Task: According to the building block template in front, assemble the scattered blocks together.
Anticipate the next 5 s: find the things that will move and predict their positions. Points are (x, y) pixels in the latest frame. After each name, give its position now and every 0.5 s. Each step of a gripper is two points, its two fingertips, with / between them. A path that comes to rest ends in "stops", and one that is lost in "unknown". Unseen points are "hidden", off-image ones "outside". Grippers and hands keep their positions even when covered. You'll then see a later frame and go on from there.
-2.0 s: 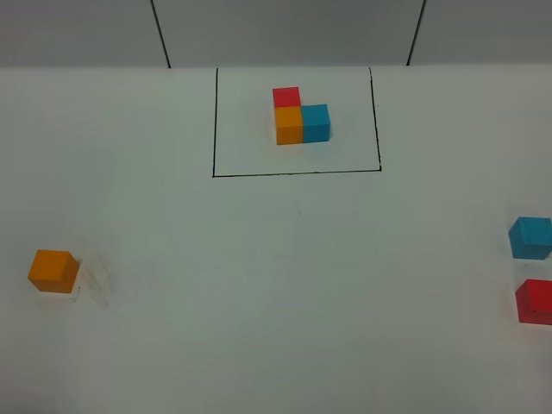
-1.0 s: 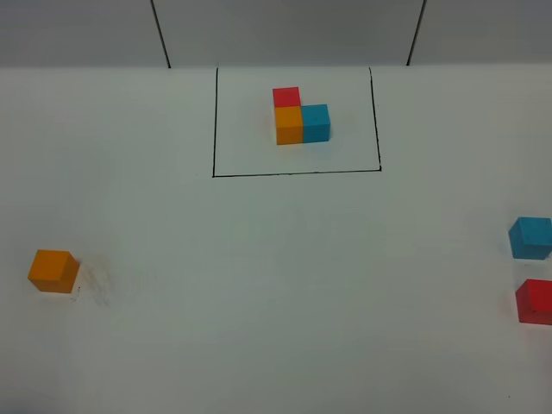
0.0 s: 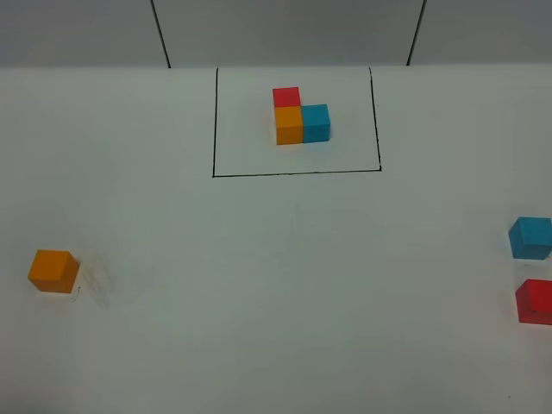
orange block: (53, 271) (53, 271) (53, 271) (53, 271) (53, 271) (53, 271) (53, 271) (52, 270) (63, 267) (87, 280) (97, 317)
left gripper: outside outside outside outside (16, 282)/(0, 280) (53, 276)/(3, 274) (66, 278)/(16, 275) (70, 279)/(27, 276) (78, 276)/(44, 273) (97, 293)/(72, 279) (97, 338)/(91, 304)

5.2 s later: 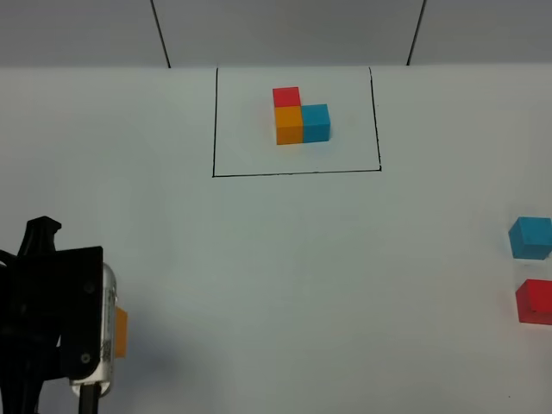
orange block: (102, 332) (112, 311) (153, 270) (200, 247) (221, 243) (240, 247) (242, 255) (242, 263) stops
left gripper: (97, 356)/(99, 314) (106, 336)/(107, 293) (149, 295)/(150, 255) (201, 272)/(201, 235) (220, 262)/(221, 230) (240, 266)/(240, 234) (241, 272)/(241, 241) (241, 281)/(241, 250) (243, 280)/(243, 249) (245, 286)/(244, 238) (245, 271)/(241, 214)

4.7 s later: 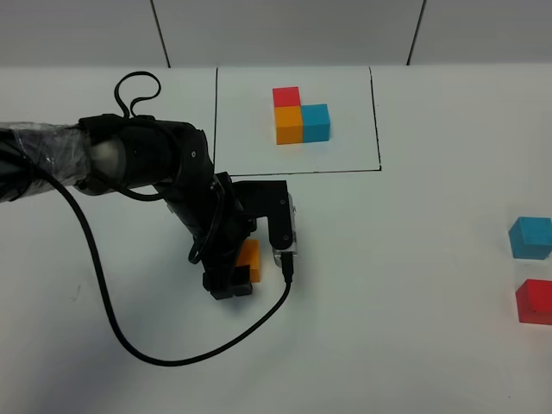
left gripper: (246, 289)/(244, 233) (244, 260)/(239, 204) (241, 232)/(234, 180) (255, 226)/(205, 215) (211, 196)/(160, 189) outside outside outside outside outside outside

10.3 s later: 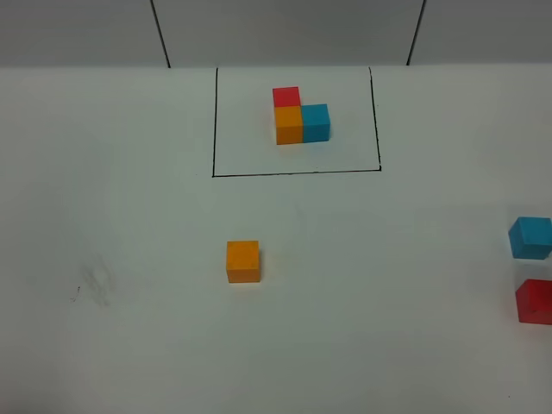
blue block: (531, 238) (531, 238) (531, 238) (528, 237) (525, 236) (522, 235) (512, 200) (497, 241) (463, 217) (405, 228) (347, 240)
right gripper: outside (528, 235)/(550, 235) (504, 241)/(550, 241) (505, 244)/(549, 242) (506, 247)/(546, 243) (507, 249)/(543, 243) (503, 222)/(531, 204) (493, 266)/(496, 228) (461, 242)/(463, 204) (404, 251)/(405, 215) (347, 260)/(348, 226)

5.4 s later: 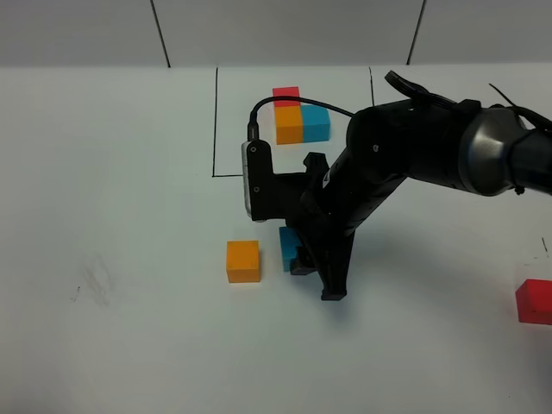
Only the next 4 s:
blue block: (296, 249) (288, 244) (283, 244) (278, 246) (275, 247) (274, 247) (272, 251) (274, 260) (275, 264)
right gripper: (297, 268)/(297, 235) (288, 263)/(288, 230) (282, 264)/(283, 231) (277, 266)/(278, 233) (274, 267)/(275, 234) (273, 267)/(274, 234) (271, 270)/(272, 237) (274, 278)/(274, 246) (274, 283)/(275, 251)

